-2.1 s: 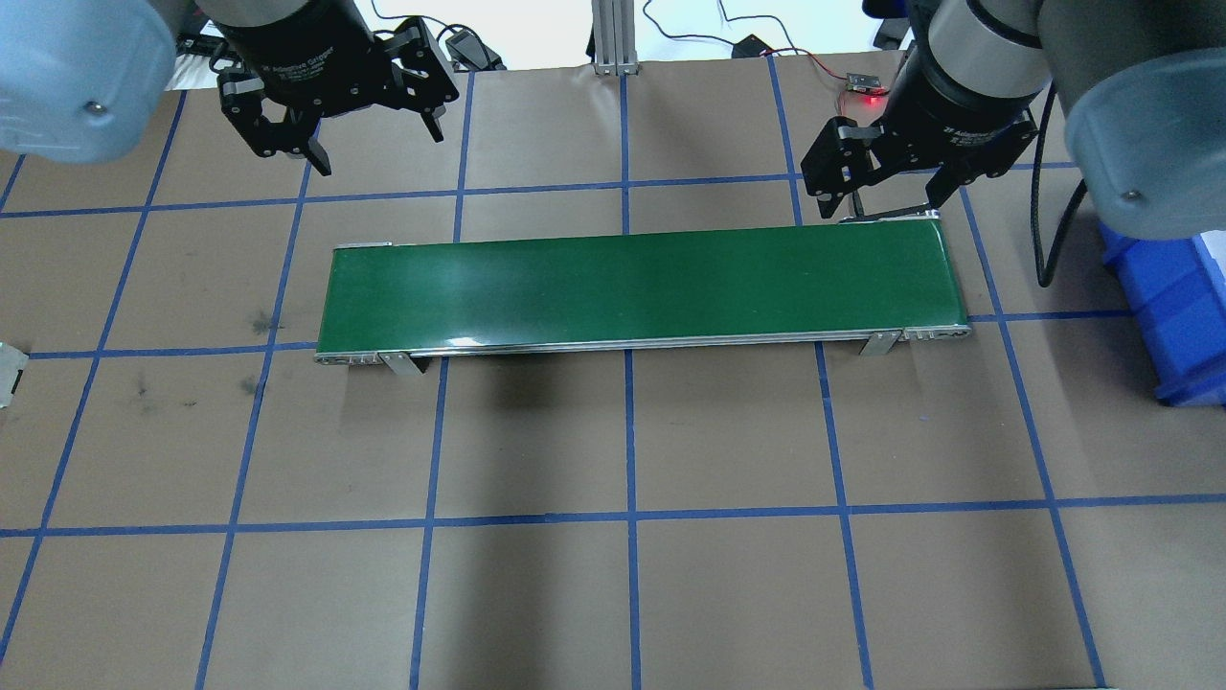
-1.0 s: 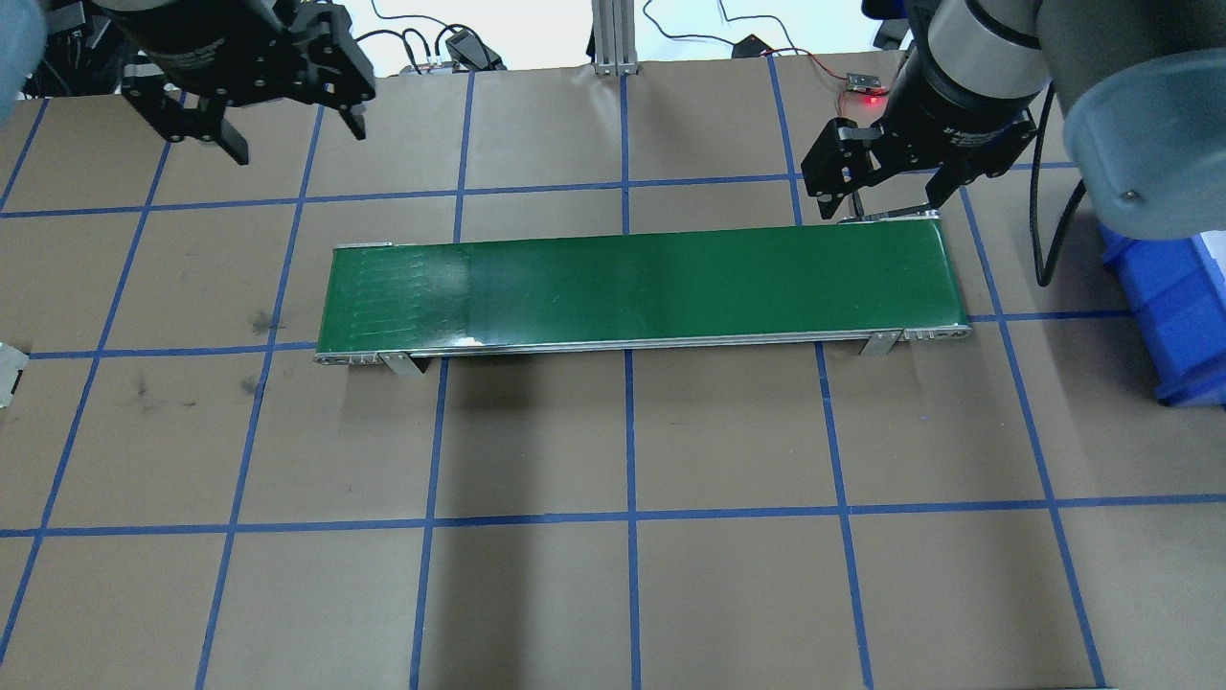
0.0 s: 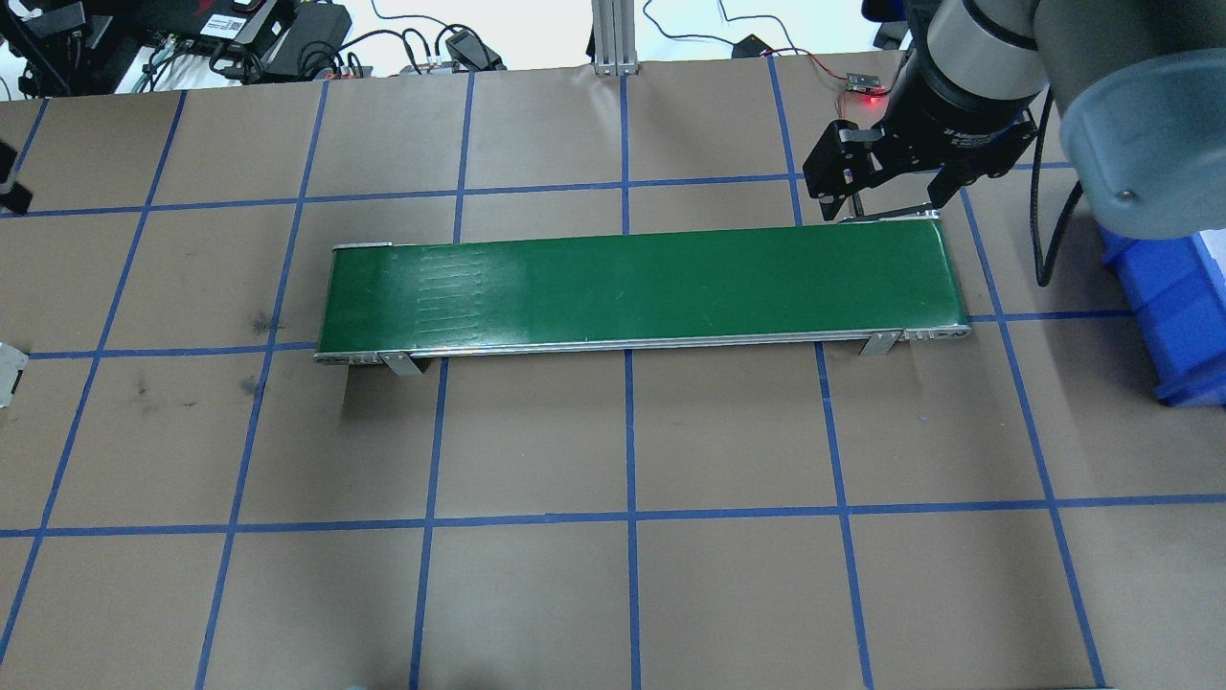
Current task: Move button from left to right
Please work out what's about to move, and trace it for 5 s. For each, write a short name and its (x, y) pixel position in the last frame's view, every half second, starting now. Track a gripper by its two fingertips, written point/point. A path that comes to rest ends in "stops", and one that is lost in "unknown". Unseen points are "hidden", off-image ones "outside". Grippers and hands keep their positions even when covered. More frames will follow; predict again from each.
green push button: hidden hidden hidden hidden hidden hidden hidden hidden hidden (65, 308) (219, 258)
robot's left gripper: outside/(7, 210) outside outside outside outside outside outside outside outside (51, 323)/(51, 323) (200, 262)/(200, 262)

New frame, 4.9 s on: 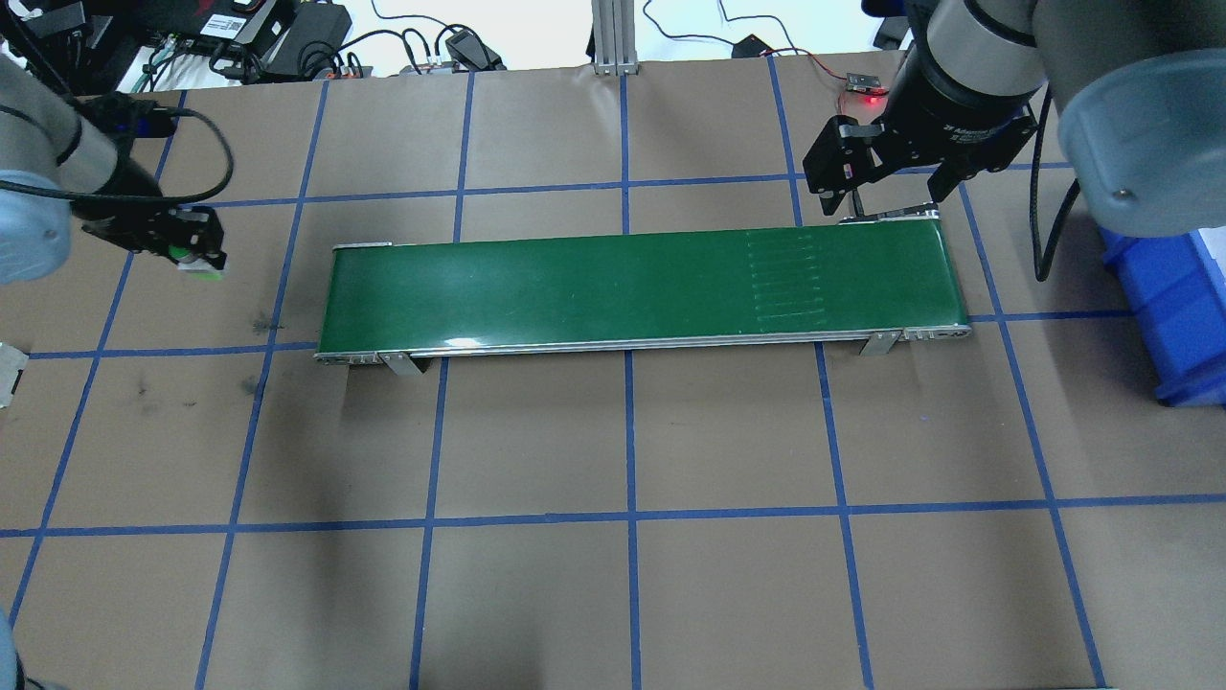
green push button: (195, 261) (318, 253) (361, 270) (375, 275) (411, 278) (445, 279) (477, 277) (511, 276) (549, 274) (583, 272) (618, 270)
robot's left gripper: (174, 269)/(174, 269) (324, 253)/(324, 253) (365, 272)/(376, 272) (334, 270)/(402, 272) (339, 271)/(409, 267) (329, 234)/(411, 215) (264, 203)/(362, 188) (250, 198)/(351, 187) (238, 192)/(343, 185) (219, 193)/(328, 189) (218, 195)/(328, 191)
robot's right gripper: (828, 208)/(930, 197) (824, 212)/(924, 203) (816, 215)/(914, 208) (816, 214)/(914, 207) (819, 214)/(917, 206) (825, 210)/(923, 201) (814, 205)/(910, 198) (782, 192)/(868, 185) (758, 205)/(838, 202) (758, 207)/(833, 204) (803, 194)/(874, 201)

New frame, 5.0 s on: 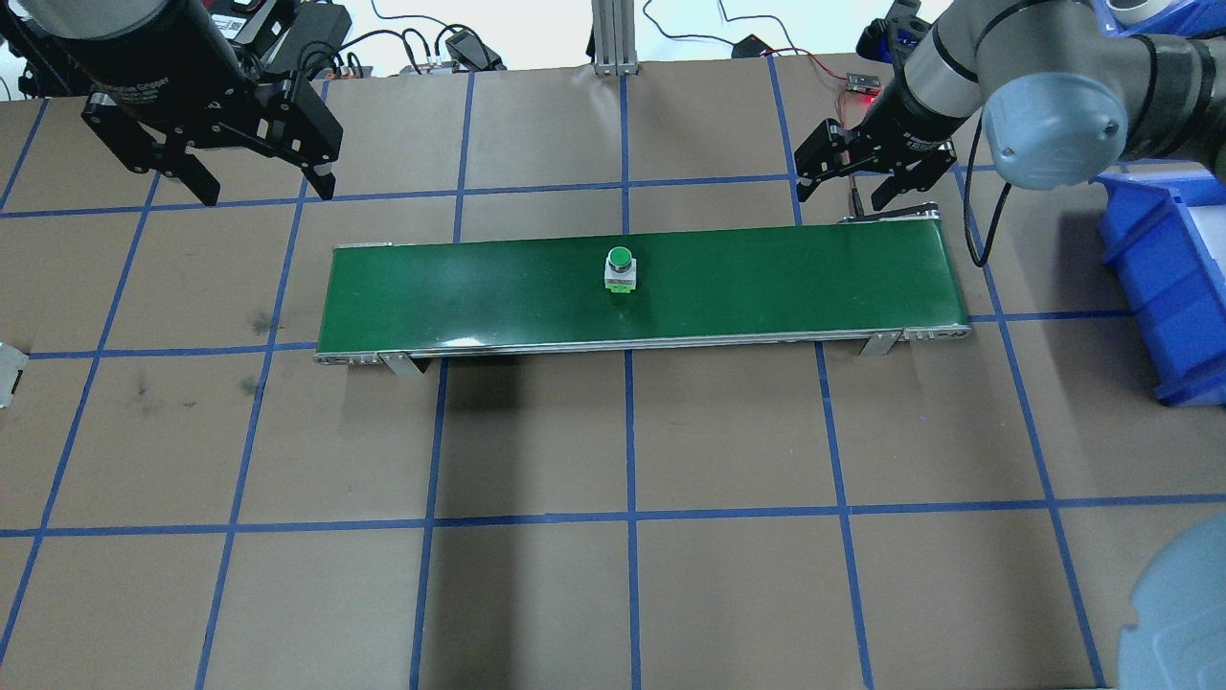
green push button: (621, 270) (654, 269) (691, 266) (722, 266) (762, 264) (784, 263) (813, 261) (851, 241) (979, 202) (1176, 190) hidden
robot's left gripper: (218, 196)/(328, 191) (218, 197)/(328, 193) (218, 198)/(328, 193) (225, 200)/(335, 196) (229, 205)/(339, 201) (232, 230)/(341, 227) stops
robot's right gripper: (803, 195)/(874, 203) (789, 208)/(856, 223) (774, 212)/(839, 233) (766, 225)/(830, 248) (761, 229)/(824, 253) (769, 247)/(816, 264) (811, 271)/(811, 271) (839, 259)/(839, 259) (924, 218)/(924, 218) (1163, 201)/(1163, 201) outside

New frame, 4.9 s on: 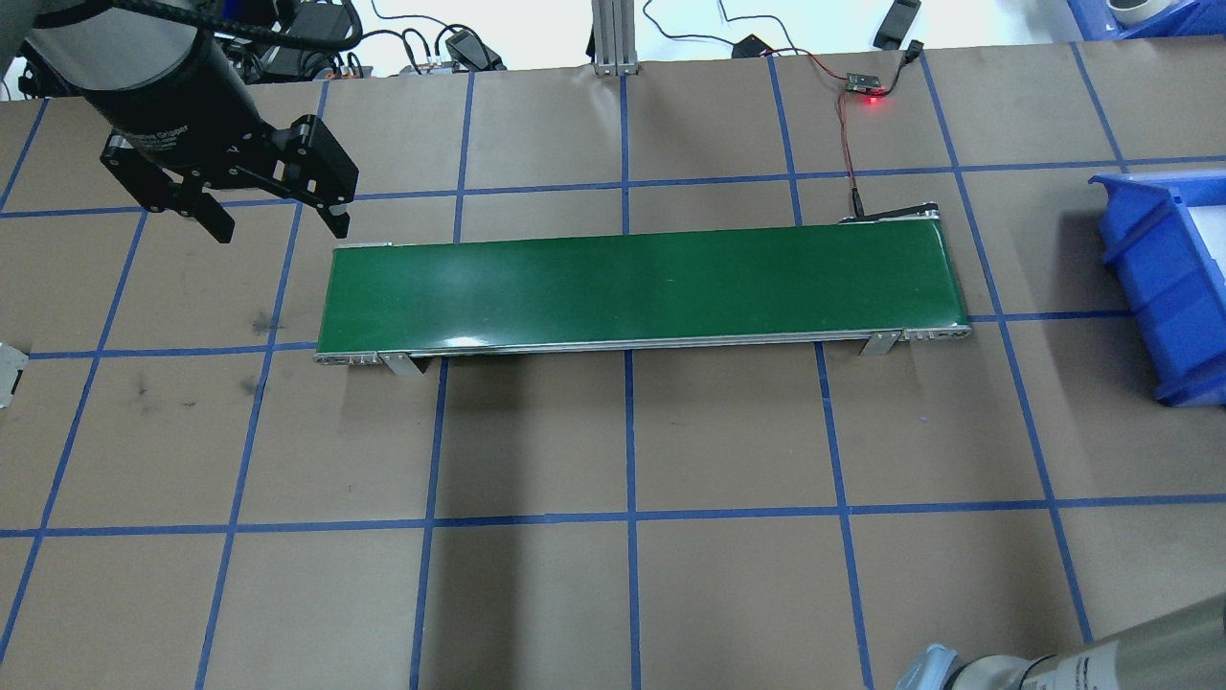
robot's right gripper: outside outside outside outside (1208, 301)/outside outside outside (1047, 179)/(1157, 182) (811, 196)/(919, 201) (789, 213)/(894, 207) (804, 215)/(907, 203)

